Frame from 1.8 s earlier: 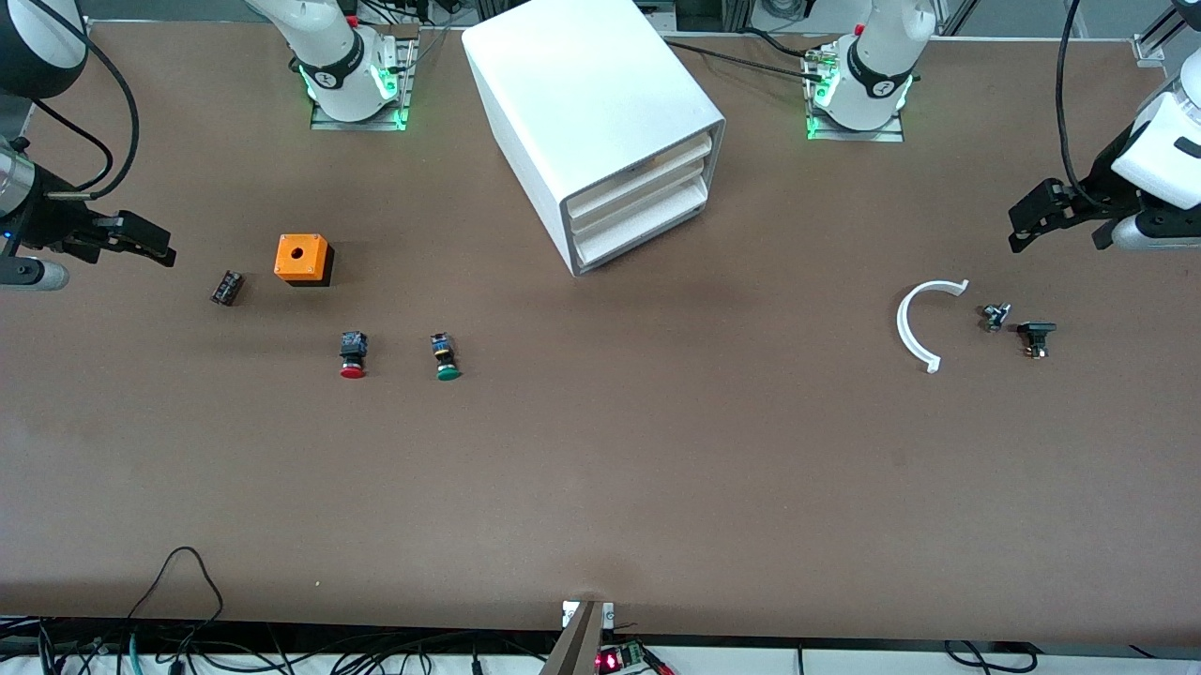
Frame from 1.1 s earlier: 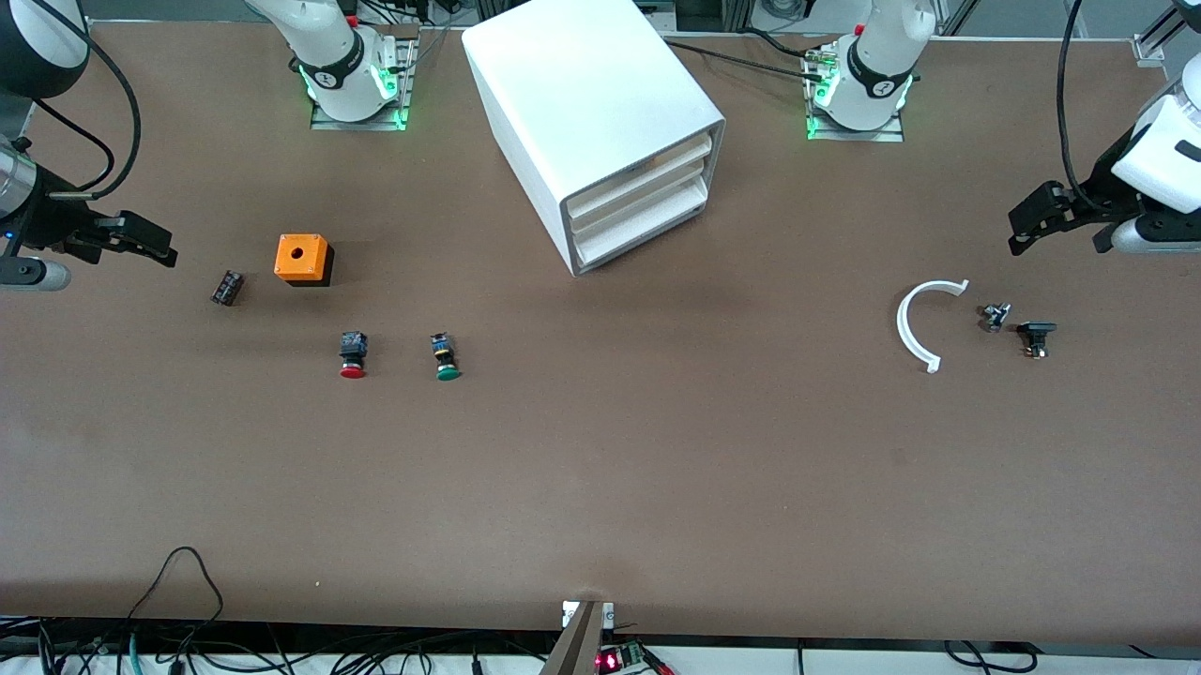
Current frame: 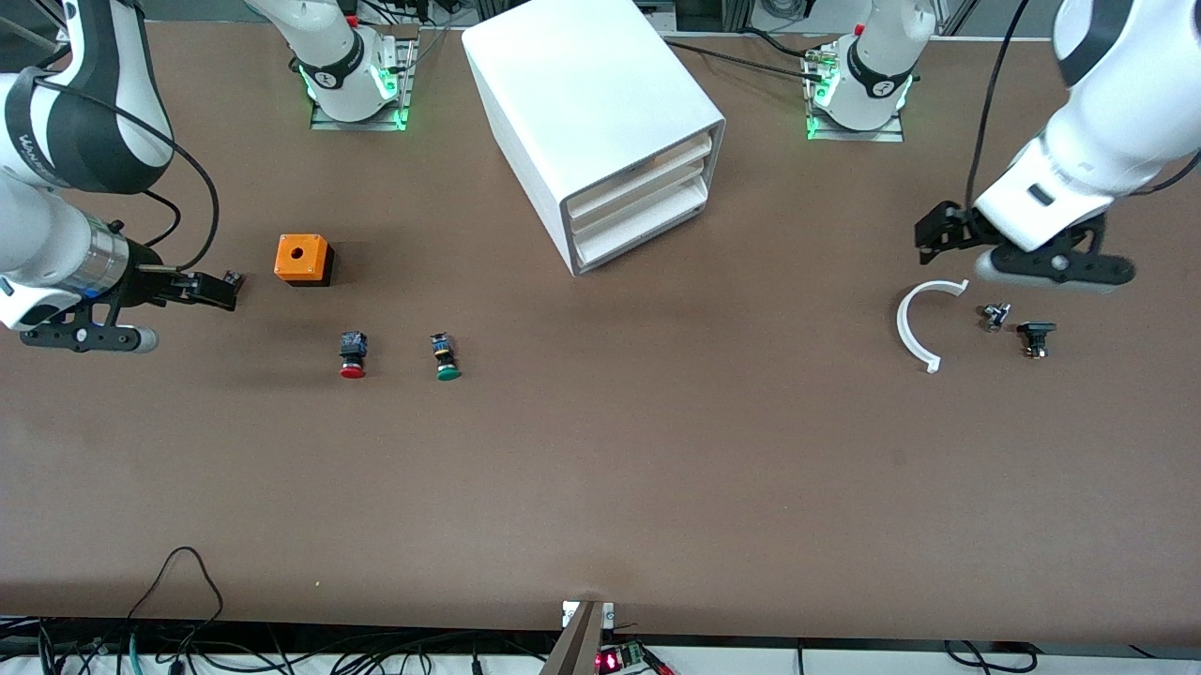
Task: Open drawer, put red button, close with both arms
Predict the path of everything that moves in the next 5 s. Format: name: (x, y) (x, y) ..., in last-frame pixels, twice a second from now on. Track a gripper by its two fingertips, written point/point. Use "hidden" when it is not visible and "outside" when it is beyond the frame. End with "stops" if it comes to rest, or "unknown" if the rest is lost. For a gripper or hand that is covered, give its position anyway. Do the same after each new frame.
red push button: (353, 354) (353, 354) (353, 354) (353, 354) (353, 354) (353, 354) (362, 360) (380, 372) (397, 383) (474, 363) (587, 319)
white drawer: (617, 167) (617, 167) (617, 167) (617, 167) (617, 167) (619, 170) (628, 182) (641, 200) (655, 219) (661, 227) (661, 227)
robot's left gripper: (923, 258)/(996, 266) (814, 279)/(870, 291) (716, 255)/(755, 264) (660, 201)/(696, 214) (635, 188)/(670, 200) (635, 189)/(657, 199) (675, 239)/(687, 245) (687, 262)/(712, 272) (755, 309)/(788, 318) (854, 303)/(900, 320) (987, 244)/(1060, 260)
robot's right gripper: (166, 300)/(229, 304) (214, 321)/(273, 327) (271, 335)/(324, 344) (313, 339)/(363, 344) (323, 342)/(372, 341) (333, 344)/(380, 343) (350, 351)/(371, 350) (341, 370)/(363, 367) (348, 394)/(373, 387) (456, 368)/(477, 351) (576, 337)/(581, 312)

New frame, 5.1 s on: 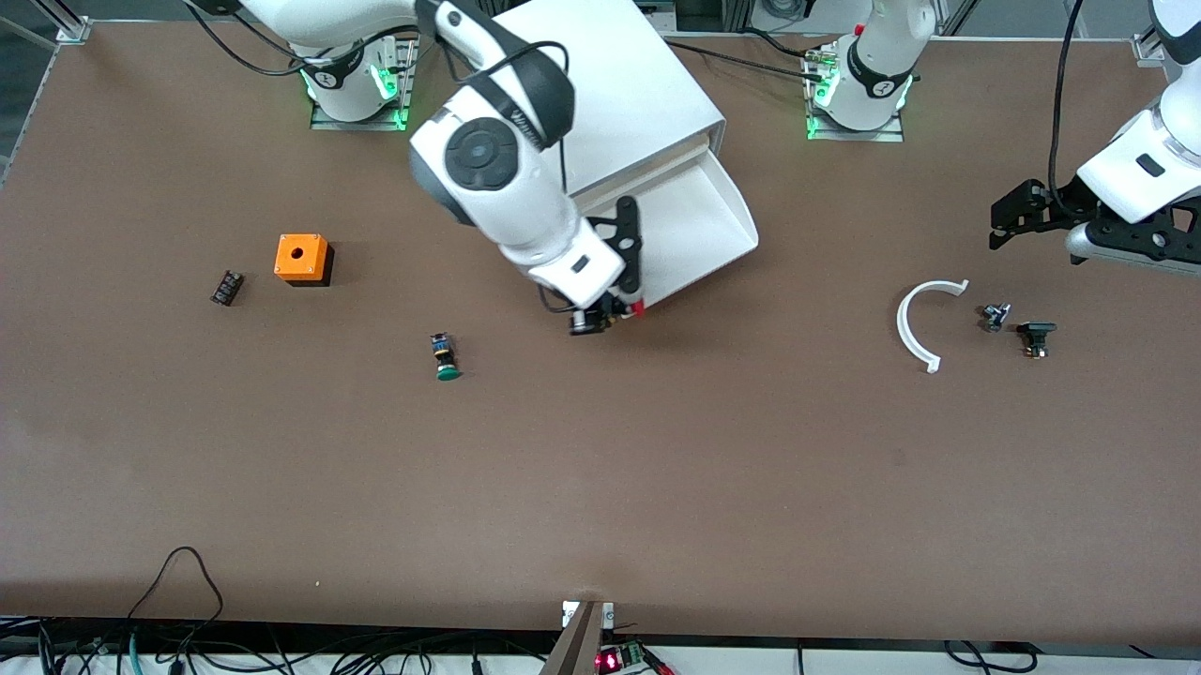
red push button: (617, 308) (662, 251) (662, 250) (661, 249) stops
robot's left gripper: (994, 244)/(1068, 258) (995, 244)/(1070, 256) (994, 242)/(1068, 254) (989, 241)/(1063, 251) (989, 241)/(1063, 250) (989, 241)/(1063, 250) (990, 241)/(1065, 251) (944, 268)/(1016, 281) (818, 313)/(880, 315) (735, 331)/(787, 326) (692, 294)/(741, 291)
robot's right gripper: (604, 324)/(603, 299) (653, 271)/(647, 249) (662, 252)/(654, 231) (649, 260)/(641, 240) (658, 264)/(648, 220) (643, 267)/(642, 216) (527, 332)/(557, 276) (388, 345)/(451, 310) (296, 293)/(371, 288) (138, 301)/(214, 319) (89, 300)/(160, 315)

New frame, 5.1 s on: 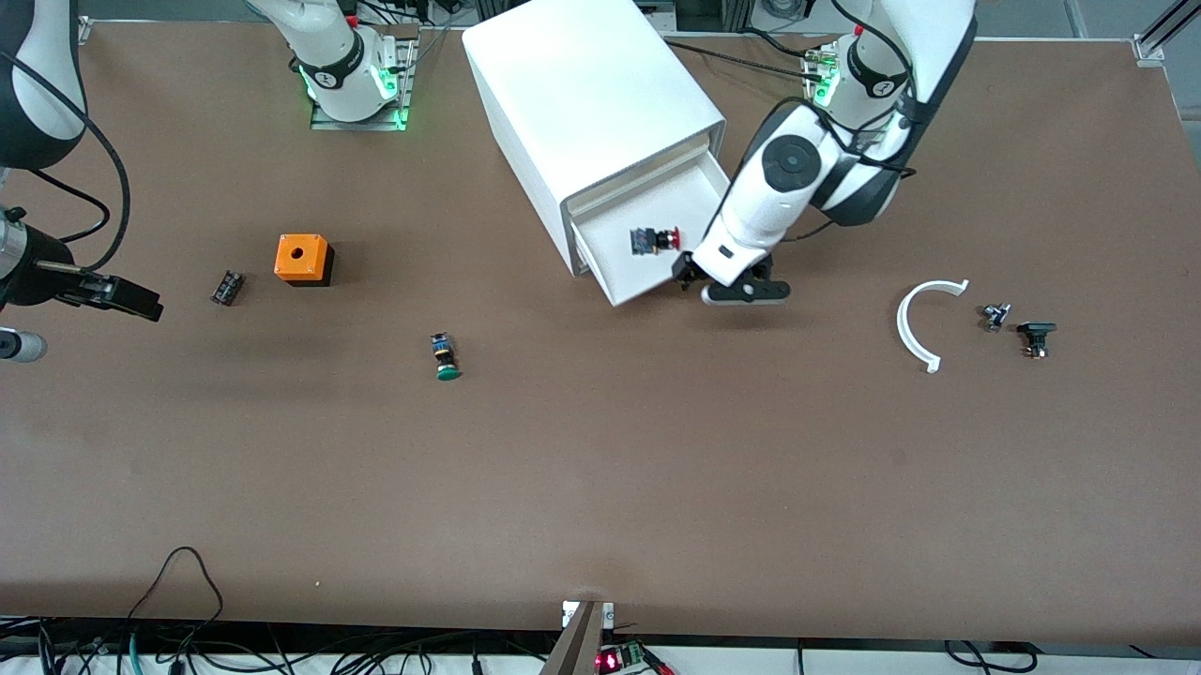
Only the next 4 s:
red push button: (655, 240) (631, 206) (617, 188) stops
white drawer: (653, 217) (630, 185) (617, 167) stops
robot's left gripper: (685, 286)/(733, 284) (655, 237)/(705, 243) (650, 227)/(700, 234) (647, 224)/(697, 231) (683, 264)/(735, 265) (800, 308)/(859, 304) (995, 250)/(1069, 250) (1024, 226)/(1100, 226) (1026, 222)/(1103, 222)
robot's right gripper: (85, 299)/(156, 313) (92, 282)/(163, 292) (85, 274)/(155, 280) (93, 261)/(161, 266) (99, 248)/(167, 253) stops

